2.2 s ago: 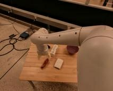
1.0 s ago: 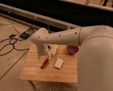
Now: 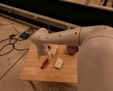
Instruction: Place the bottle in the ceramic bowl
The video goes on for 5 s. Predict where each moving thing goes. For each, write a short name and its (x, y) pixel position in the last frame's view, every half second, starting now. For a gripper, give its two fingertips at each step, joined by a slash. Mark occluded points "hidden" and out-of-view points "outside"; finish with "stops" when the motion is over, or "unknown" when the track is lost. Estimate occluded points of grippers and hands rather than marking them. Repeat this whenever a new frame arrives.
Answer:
robot's right gripper: (40, 60)/(51, 59) (40, 60)/(51, 59) (40, 60)/(51, 59) (43, 56)/(54, 56) (48, 52)/(57, 52) (50, 50)/(59, 51) (52, 50)/(60, 52) (50, 49)/(59, 50) (49, 49)/(58, 50) (50, 50)/(58, 50) (50, 50)/(58, 50)

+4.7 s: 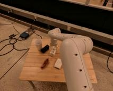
white bottle: (54, 50) (54, 50) (55, 48) (56, 46) (60, 45) (64, 46) (67, 45) (71, 44) (73, 45) (72, 45) (72, 46)
robot's right gripper: (50, 50)/(58, 50) (50, 50)/(58, 50) (53, 50)/(55, 50) (56, 46)/(56, 47) (61, 46)/(61, 46) (64, 46)/(65, 46) (68, 45)/(69, 45) (71, 44)/(72, 44) (73, 44)/(74, 44) (73, 45)/(74, 45) (69, 45)/(75, 46)

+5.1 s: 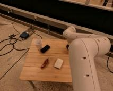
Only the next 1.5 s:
robot's right gripper: (69, 45)/(76, 46) (67, 45)/(77, 46) (67, 45)/(77, 46) (65, 44)/(75, 45)

